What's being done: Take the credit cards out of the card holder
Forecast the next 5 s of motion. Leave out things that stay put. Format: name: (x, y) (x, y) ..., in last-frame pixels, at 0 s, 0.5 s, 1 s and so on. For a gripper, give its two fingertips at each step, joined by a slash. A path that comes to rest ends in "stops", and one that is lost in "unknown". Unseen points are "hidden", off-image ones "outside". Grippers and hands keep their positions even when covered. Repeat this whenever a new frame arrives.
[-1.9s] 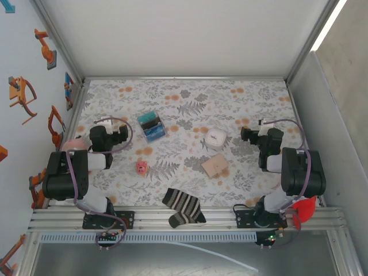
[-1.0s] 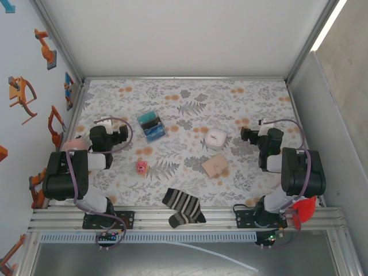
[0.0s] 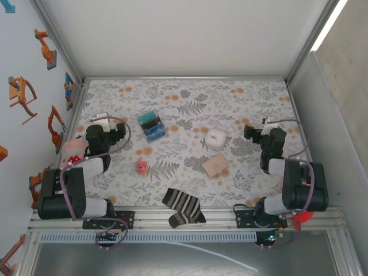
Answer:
pink card holder wallet: (215, 166) (215, 166) (215, 166) (215, 166) (215, 166) (215, 166) (214, 166) (208, 166) (203, 167) (202, 167) (200, 167)
robot's left gripper: (100, 124)/(120, 123) (97, 123)/(118, 120) (98, 125)/(119, 121) (99, 127)/(118, 122) (104, 130)/(122, 125) (106, 131)/(125, 126) (111, 131)/(129, 127) (112, 129)/(130, 125) (114, 128)/(132, 125) stops
robot's right gripper: (250, 124)/(269, 126) (256, 122)/(276, 128) (236, 137)/(257, 143) (223, 152)/(243, 159) (212, 161)/(232, 168) (208, 158)/(226, 168) (209, 160)/(226, 170) (202, 161)/(218, 167) (194, 165)/(212, 166) (194, 164)/(211, 169) (194, 164)/(209, 169)

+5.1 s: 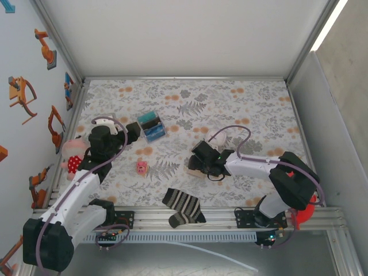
pink card holder wallet: (200, 167) (197, 165) (196, 164) (195, 163) (193, 158) (188, 150) (184, 145) (182, 143) (180, 141) (167, 135) (167, 133)
robot's left gripper: (118, 128)/(136, 124) (124, 129)/(143, 128) (125, 131)/(144, 129) (121, 132)/(140, 128) (126, 137)/(144, 134) (148, 152)/(163, 153) (164, 154)/(175, 156) (171, 149)/(180, 151) (176, 149)/(177, 149) (163, 143)/(164, 143) (161, 141)/(162, 142)
robot's right gripper: (193, 164)/(208, 169) (191, 163)/(207, 167) (187, 161)/(205, 163) (189, 163)/(204, 163) (187, 155)/(199, 156) (181, 146)/(193, 148) (177, 141)/(187, 143) (176, 139)/(186, 142) (175, 137)/(189, 140) (185, 130)/(200, 132) (183, 135)/(193, 132)

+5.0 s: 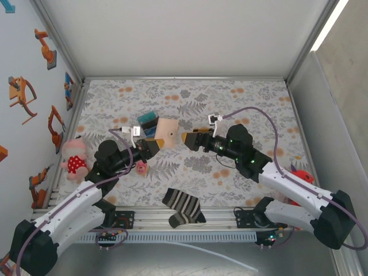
pink card holder wallet: (167, 133) (171, 135) (173, 137) (174, 138) (175, 137) (175, 135) (176, 134) stops
robot's left gripper: (161, 141)/(162, 142) (166, 143)/(166, 144) (167, 147)/(167, 148) (169, 142)/(170, 148) (171, 146)/(172, 149) (171, 144)/(172, 145) (172, 137)/(173, 139) stops
robot's right gripper: (183, 135)/(193, 132) (178, 137)/(184, 132) (175, 135)/(178, 132) (176, 135)/(177, 134) (178, 137)/(179, 136) (185, 133)/(193, 131) (183, 133)/(191, 132) (178, 132)/(186, 132) (175, 133)/(184, 132) (177, 132)/(184, 132) (180, 130)/(183, 130)

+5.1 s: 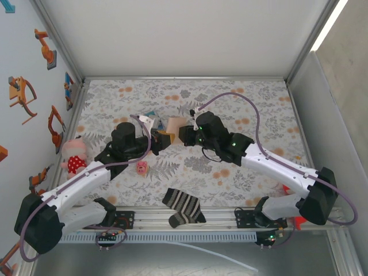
robot's left gripper: (172, 135)/(173, 136) (172, 135)/(173, 136) (171, 135)/(173, 136) (169, 134)/(171, 135) (166, 133)/(167, 134) (169, 139)/(170, 140) (170, 139)/(171, 140) (172, 141)/(172, 142) (174, 142)/(173, 143) (177, 142)/(177, 148) (178, 139)/(181, 147)
robot's right gripper: (180, 130)/(183, 130) (181, 130)/(182, 130) (182, 131)/(182, 131) (189, 130)/(189, 130) (191, 133)/(202, 132) (184, 138)/(193, 133) (189, 142)/(194, 137) (186, 141)/(190, 137) (185, 141)/(186, 139) (185, 141)/(185, 141) (191, 136)/(192, 136)

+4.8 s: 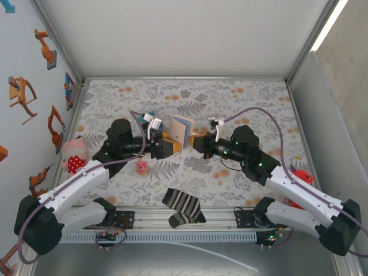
robot's left gripper: (178, 140)/(180, 148) (178, 136)/(184, 146) (178, 134)/(187, 144) (181, 136)/(184, 139) stops
robot's right gripper: (189, 138)/(189, 138) (194, 136)/(195, 136) (196, 136)/(197, 136) (196, 136)/(197, 136) (192, 138)/(197, 135) (187, 144)/(197, 138) (185, 147)/(195, 139) (189, 144)/(194, 140) (188, 140)/(192, 138) (189, 139)/(192, 138) (192, 136)/(198, 135)

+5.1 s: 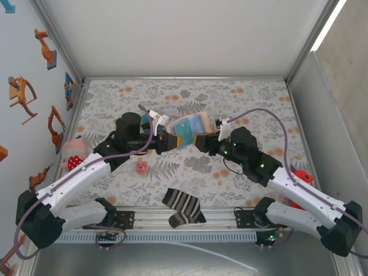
pink card holder wallet: (189, 131) (188, 135) (191, 141) (195, 150) (197, 157) (199, 161) (198, 164) stops
robot's left gripper: (181, 140)/(182, 141) (179, 143)/(179, 144) (182, 148)/(183, 148) (187, 155)/(188, 155) (190, 162)/(190, 162) (191, 167)/(192, 166) (186, 167)/(190, 167) (177, 160)/(184, 162) (175, 159)/(184, 162) (176, 162)/(183, 165) (178, 165)/(183, 167)
robot's right gripper: (195, 136)/(202, 134) (214, 135)/(220, 134) (196, 138)/(201, 138) (200, 148)/(206, 148) (203, 156)/(206, 157) (203, 158)/(207, 159) (203, 161)/(206, 162) (204, 163)/(207, 164) (206, 162)/(208, 163) (206, 157)/(209, 158) (200, 159)/(204, 161)

